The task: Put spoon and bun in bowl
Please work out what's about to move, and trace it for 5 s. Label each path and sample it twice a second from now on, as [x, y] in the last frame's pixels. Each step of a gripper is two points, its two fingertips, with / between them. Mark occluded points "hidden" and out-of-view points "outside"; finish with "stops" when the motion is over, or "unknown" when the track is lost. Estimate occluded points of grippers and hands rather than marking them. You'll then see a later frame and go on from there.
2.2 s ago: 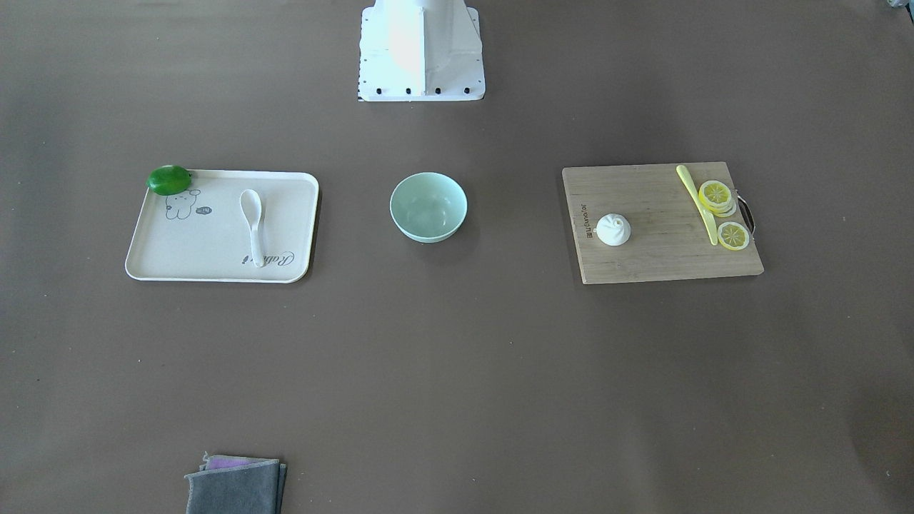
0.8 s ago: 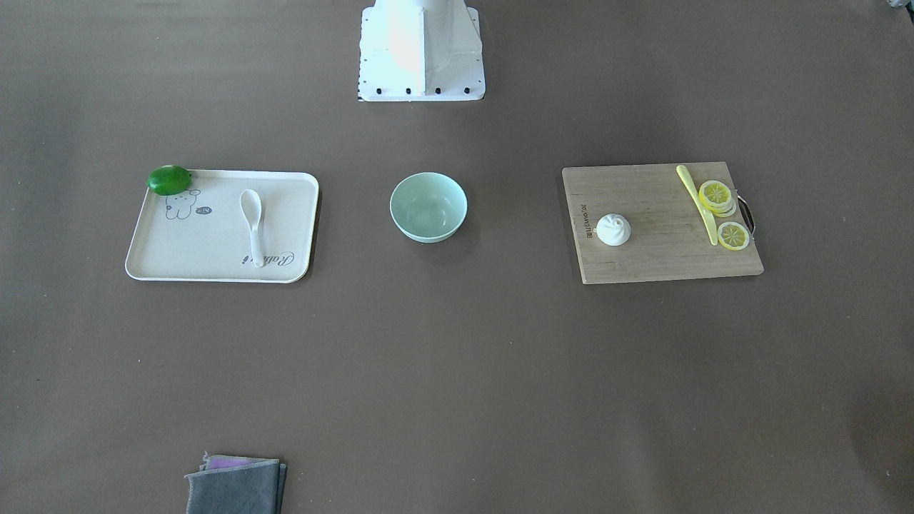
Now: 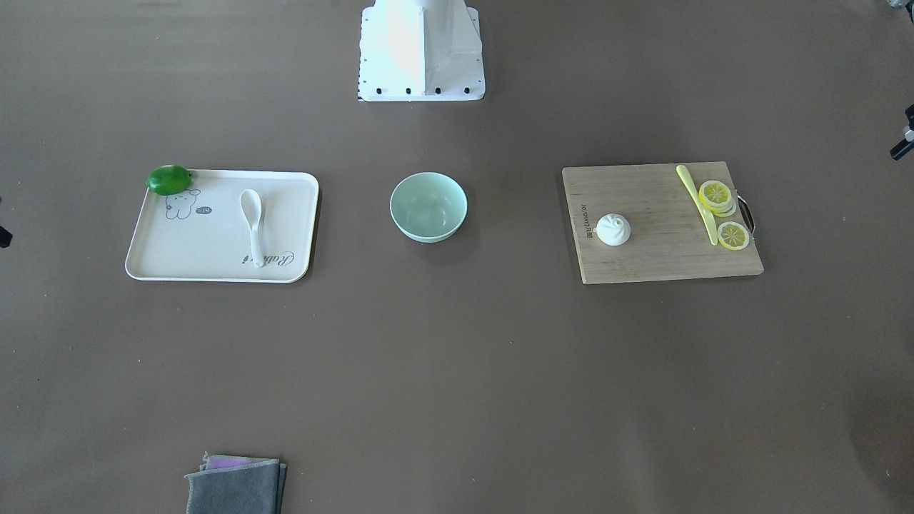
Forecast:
white ceramic spoon: [253, 226] [253, 226] [253, 226] [253, 226] [271, 226] [296, 226] [321, 227] [372, 218] [413, 213] [423, 223] [423, 224]
robot's left gripper: outside/[880, 159] [859, 208]/[805, 179] [836, 218]/[782, 192] [834, 218]/[781, 192] [834, 218]/[781, 192] [831, 219]/[777, 193] [826, 219]/[773, 193] [818, 220]/[766, 194] [817, 223]/[765, 197] [814, 223]/[763, 197] [804, 227]/[752, 202]
robot's right gripper: [34, 241]/outside [177, 229]/[116, 243] [250, 225]/[197, 236] [266, 229]/[227, 238] [271, 235]/[243, 241] [268, 242]/[259, 244] [308, 240]/[299, 241] [398, 220]/[390, 219] [420, 218]/[412, 216] [426, 215]/[412, 212] [440, 200]/[390, 194]

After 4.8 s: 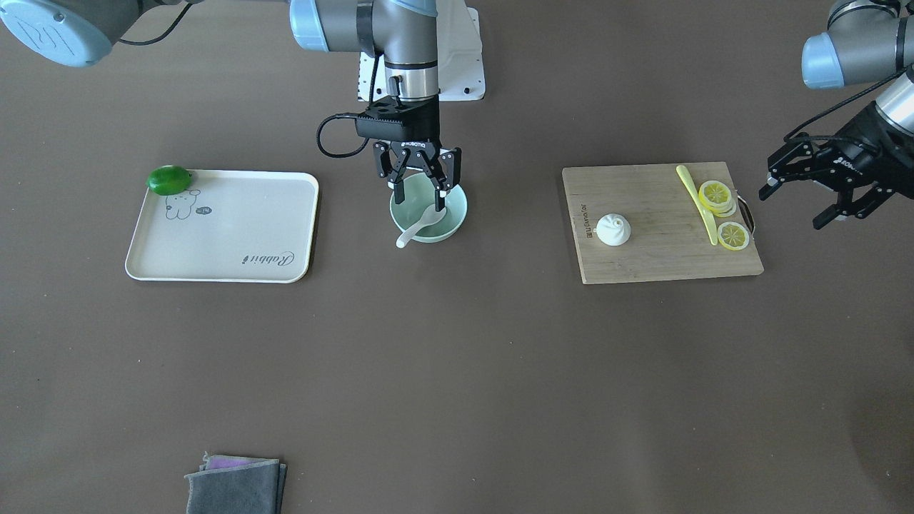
white steamed bun: [613, 230] [613, 230] [613, 230] [613, 230] [609, 229] [591, 224] [572, 218] [517, 204] [454, 193] [443, 205] [441, 210]
robot's left gripper: [813, 224]/[762, 198] [760, 238]/[708, 217] [677, 242]/[628, 226] [653, 238]/[606, 223] [640, 233]/[600, 220] [618, 225]/[610, 222] [571, 213]/[566, 211] [496, 194]/[492, 193] [454, 187]/[450, 186] [454, 194]/[422, 184] [486, 187]/[437, 171]
robot's right gripper: [437, 211]/[402, 205] [409, 204]/[354, 199] [275, 229]/[210, 236] [187, 237]/[119, 251] [170, 238]/[102, 254] [168, 238]/[100, 254] [126, 241]/[57, 258] [40, 245]/outside outside outside outside

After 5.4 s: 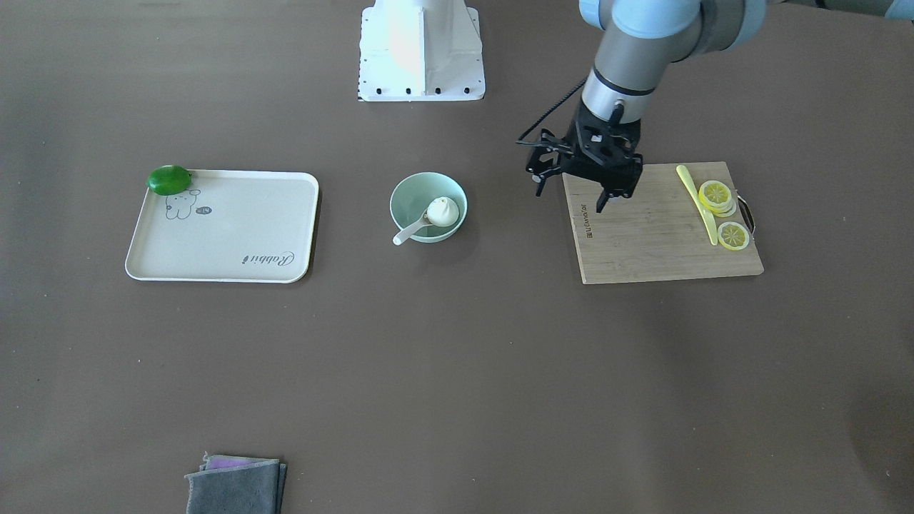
robot's left gripper: [597, 209]/[542, 194] [838, 229]/[769, 208] outside outside outside outside stops

